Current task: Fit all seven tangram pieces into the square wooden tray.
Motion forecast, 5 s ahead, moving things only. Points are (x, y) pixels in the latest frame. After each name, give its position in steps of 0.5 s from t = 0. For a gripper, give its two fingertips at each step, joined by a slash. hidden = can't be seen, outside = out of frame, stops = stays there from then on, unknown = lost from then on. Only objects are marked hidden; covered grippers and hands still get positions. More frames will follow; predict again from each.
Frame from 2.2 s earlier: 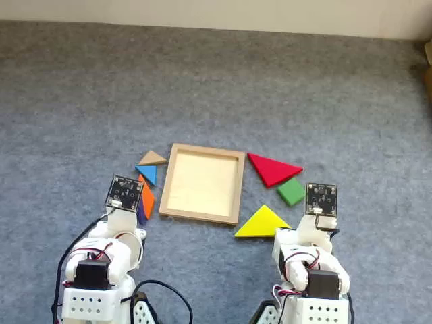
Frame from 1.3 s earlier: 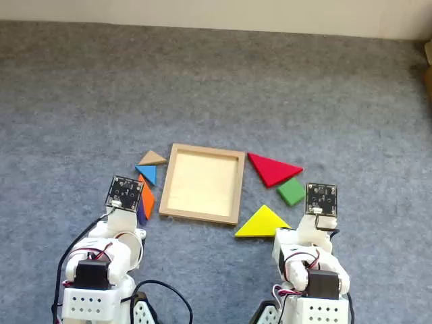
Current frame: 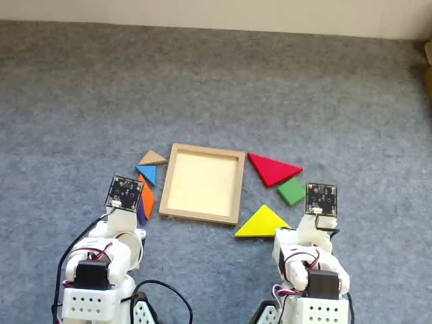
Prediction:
red large triangle: (273, 169) (273, 169) (273, 169) (273, 169) (273, 169) (273, 169) (273, 169) hidden (277, 174) (281, 177) (282, 180)
green square: (292, 192) (292, 192) (292, 192) (292, 192) (292, 192) hidden hidden (292, 192) (292, 193) (292, 197) (294, 202)
right gripper: (307, 217)/(314, 217) (307, 217)/(314, 217) (334, 220)/(341, 221) (336, 213)/(342, 215) (310, 199)/(317, 201) (283, 184)/(291, 183) (271, 185)/(288, 173) (262, 193)/(291, 169) (262, 187)/(294, 164) (264, 180)/(296, 164) (266, 179)/(299, 171)

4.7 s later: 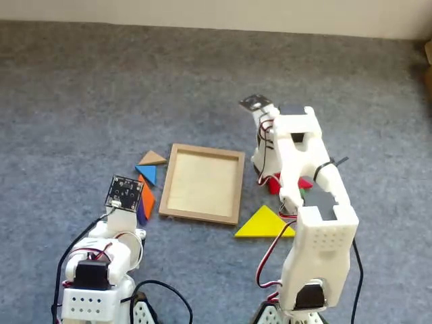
red large triangle: (283, 179) (281, 181) (283, 183) (285, 184) (287, 185) (289, 186) (291, 185) hidden hidden hidden hidden
right gripper: (265, 178)/(297, 165) (267, 179)/(300, 174) (265, 189)/(297, 176) (266, 194)/(296, 177) (268, 194)/(297, 177) (270, 194)/(297, 177) (273, 192)/(299, 176) (282, 180)/(307, 166) (271, 174)/(297, 164) (244, 176)/(271, 170) (217, 178)/(245, 177)

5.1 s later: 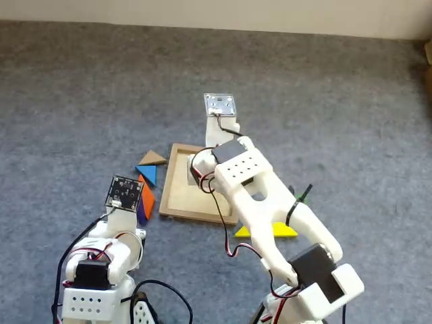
red large triangle: hidden (217, 180) (220, 185) (223, 186) (225, 187) stops
right gripper: (211, 179)/(240, 178) (205, 178)/(232, 183) (206, 183)/(234, 189) (209, 184)/(236, 190) (210, 184)/(238, 190) (211, 185)/(239, 189) (208, 185)/(241, 187) (209, 185)/(244, 184) (227, 178)/(261, 175) (249, 191)/(277, 177) (257, 214)/(281, 192)

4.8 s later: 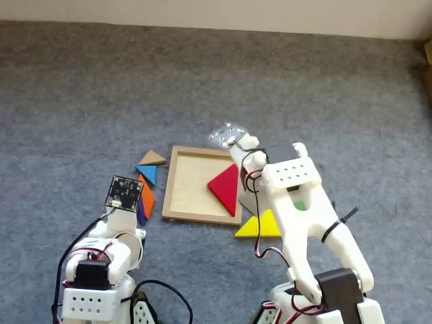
yellow large triangle: (265, 225) (265, 225) (265, 225) (265, 225) (264, 220) (259, 220) (254, 226) (249, 232) (246, 234) stops
right gripper: (257, 207)/(281, 186) (258, 226)/(281, 202) (256, 235)/(278, 211) (254, 236)/(276, 213) (255, 233)/(276, 210) (254, 234)/(274, 210) (251, 240)/(270, 211) (248, 246)/(266, 213) (243, 250)/(259, 208) (239, 251)/(255, 206) (239, 249)/(253, 215)

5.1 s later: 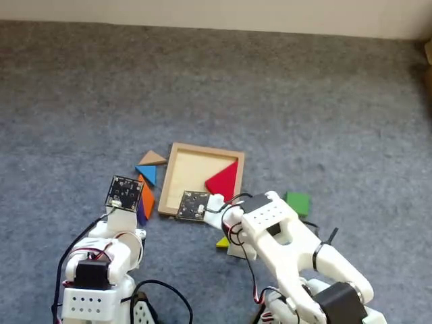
red large triangle: (225, 186) (225, 186) (225, 186) (225, 186) (225, 186) (225, 186) (225, 186) (227, 189) (228, 191) stops
yellow large triangle: (246, 235) (245, 218) (244, 201) (238, 185) (215, 176) hidden hidden hidden (204, 205) (205, 208) (205, 209)
square wooden tray: (202, 183) (202, 183) (202, 183) (202, 183) (202, 183) (202, 183) (202, 184) (204, 187) (206, 190) stops
right gripper: (240, 248)/(253, 217) (238, 230)/(252, 199) (237, 212)/(252, 181) (230, 194)/(244, 164) (205, 188)/(216, 158) (200, 207)/(213, 174) (201, 208)/(214, 175) (202, 212)/(215, 178) (204, 215)/(218, 180) (206, 217)/(224, 180) (212, 212)/(231, 181)

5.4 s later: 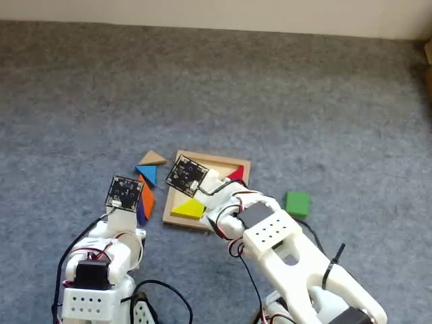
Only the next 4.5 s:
green square: (297, 204) hidden hidden (297, 204) (297, 204) (297, 204) (297, 204) (296, 203) (290, 202) (267, 189)
right gripper: (217, 209)/(236, 182) (253, 178)/(282, 165) (276, 166)/(309, 162) (286, 169)/(320, 170) (284, 180)/(320, 183) (281, 187)/(320, 192) (281, 194)/(319, 198) (282, 200)/(313, 202) (277, 199)/(304, 201) (255, 189)/(280, 187)

